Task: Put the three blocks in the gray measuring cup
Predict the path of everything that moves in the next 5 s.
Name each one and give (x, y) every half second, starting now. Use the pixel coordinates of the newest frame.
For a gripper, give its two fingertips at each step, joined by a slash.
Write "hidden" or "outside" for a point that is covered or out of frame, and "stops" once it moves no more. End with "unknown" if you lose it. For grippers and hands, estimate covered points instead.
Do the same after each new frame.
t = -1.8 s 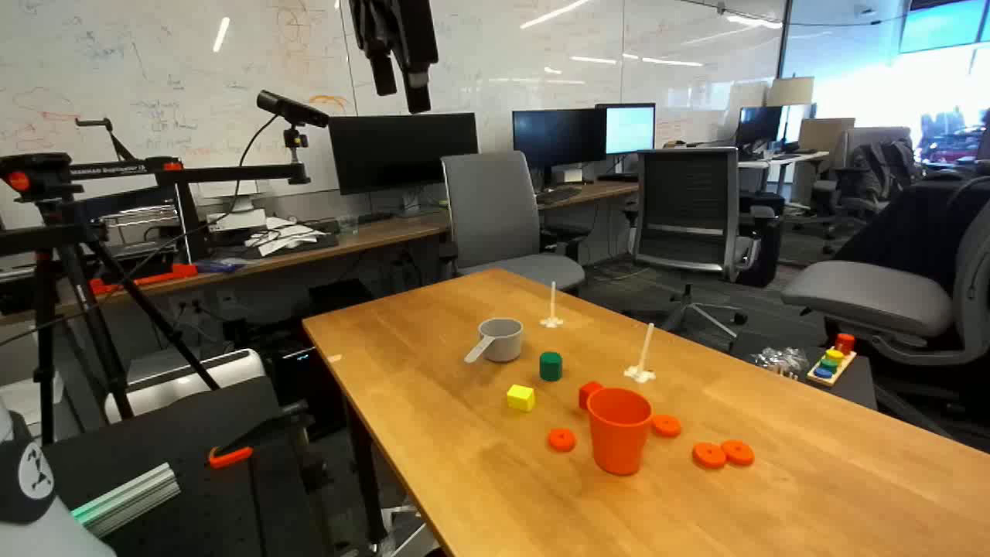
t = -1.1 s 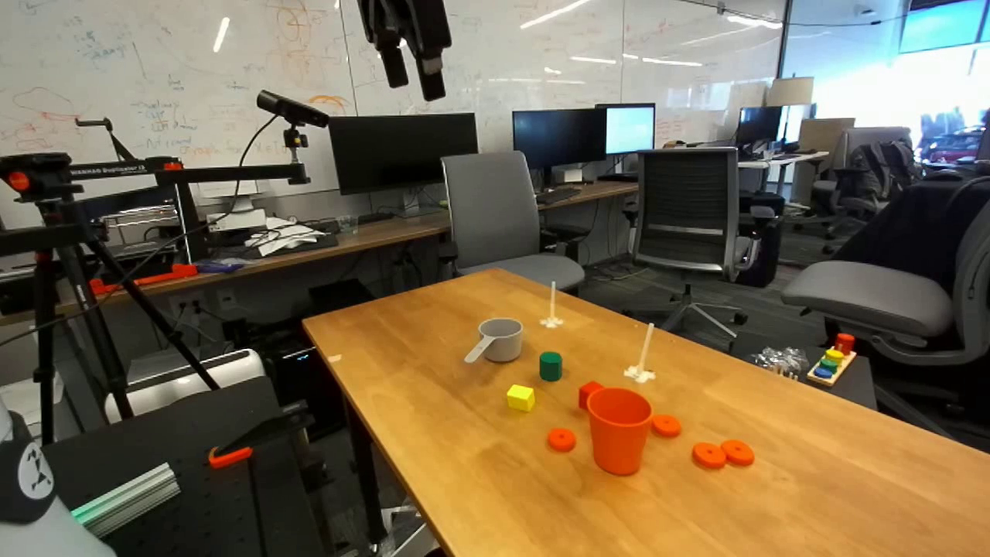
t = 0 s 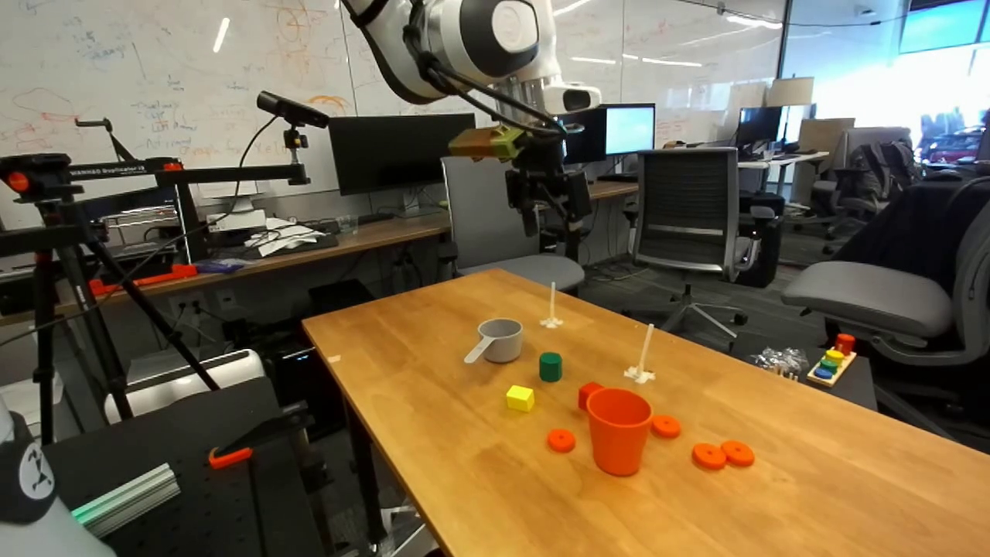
green cylinder block: (551, 367) (551, 367) (551, 367) (551, 367) (548, 364) (545, 358) (549, 322) (529, 321) (508, 321) (500, 339) (500, 339)
gripper: (573, 242)/(534, 233) (572, 250)/(533, 240) (549, 321)/(516, 301) (553, 358)/(522, 336) (561, 365)/(530, 346) (558, 363)/(544, 354) (564, 315)/(551, 306) (527, 273)/(516, 263) (510, 292)/(501, 282) (516, 307)/(498, 288) (547, 314)/(519, 295)

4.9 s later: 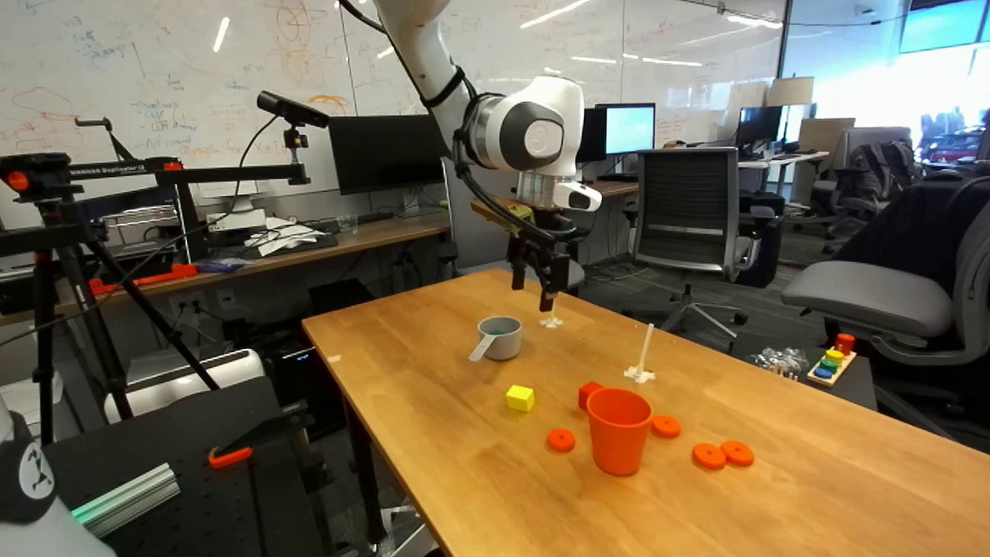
yellow cube block: (520, 398) (520, 398) (520, 398) (520, 398) (520, 398) (543, 366) (557, 328) (535, 291) (503, 298) (500, 313) (496, 328)
gripper: (545, 310)/(518, 290) (528, 350)/(491, 335) (538, 384)/(490, 377) (547, 403)/(502, 394) (542, 402)/(509, 393) (539, 399)/(522, 392) (572, 323)/(557, 318) (540, 293)/(527, 286) (507, 304)/(496, 297) (515, 316)/(493, 302) (570, 312)/(538, 299)

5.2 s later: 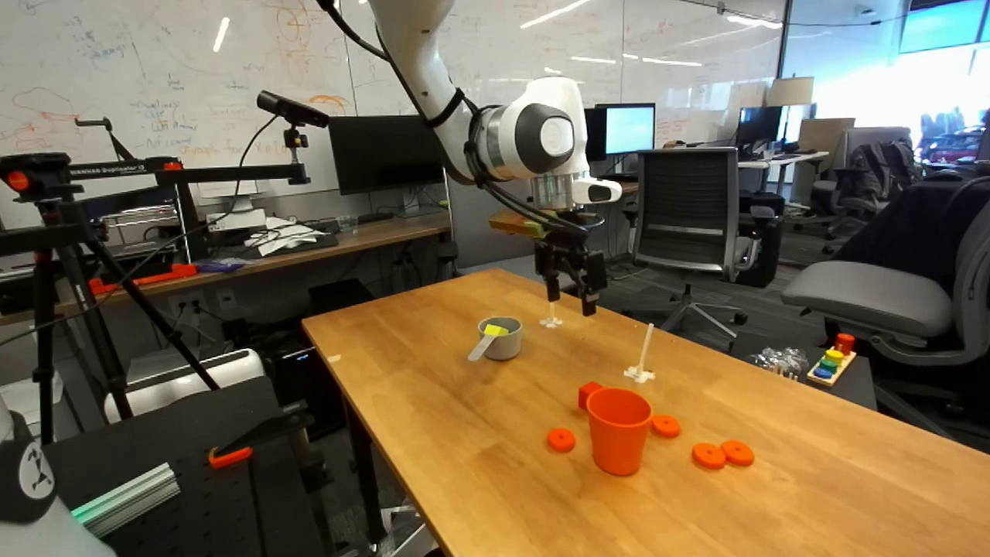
red cube block: (591, 396) (591, 396) (591, 396) (591, 396) (591, 396) (596, 393) (596, 344) (560, 324) (525, 304) (502, 294) (505, 314)
gripper: (588, 314)/(555, 301) (596, 347)/(564, 329) (598, 378)/(569, 355) (593, 393)/(567, 367) (604, 402)/(581, 379) (592, 413)/(583, 402) (592, 355)/(583, 346) (541, 286)/(533, 279) (501, 288)/(494, 280) (498, 302)/(491, 294) (501, 309)/(491, 295)

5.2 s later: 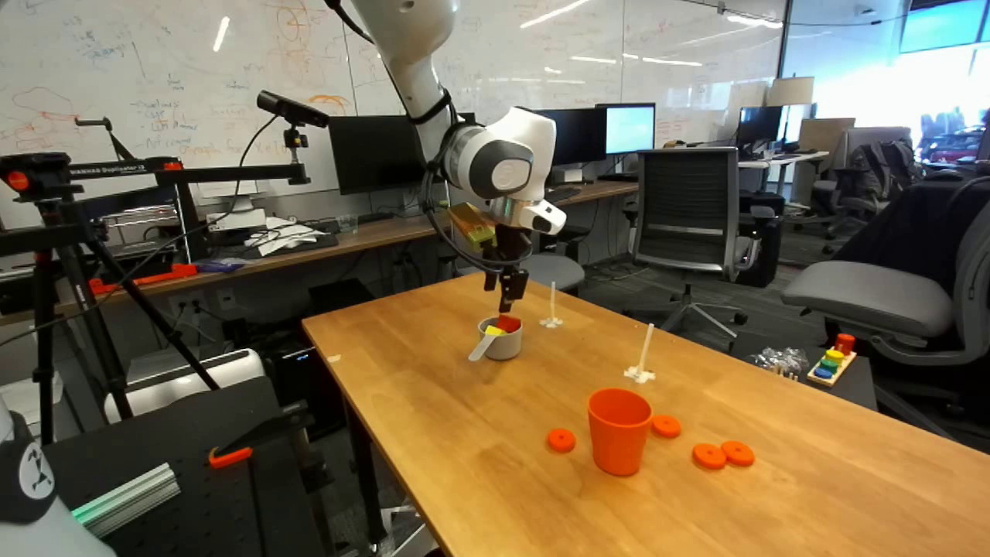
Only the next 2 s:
gripper: (503, 311)/(489, 291) (505, 300)/(487, 277) (513, 281)/(490, 267) (530, 259)/(503, 250) (540, 226)/(511, 219)

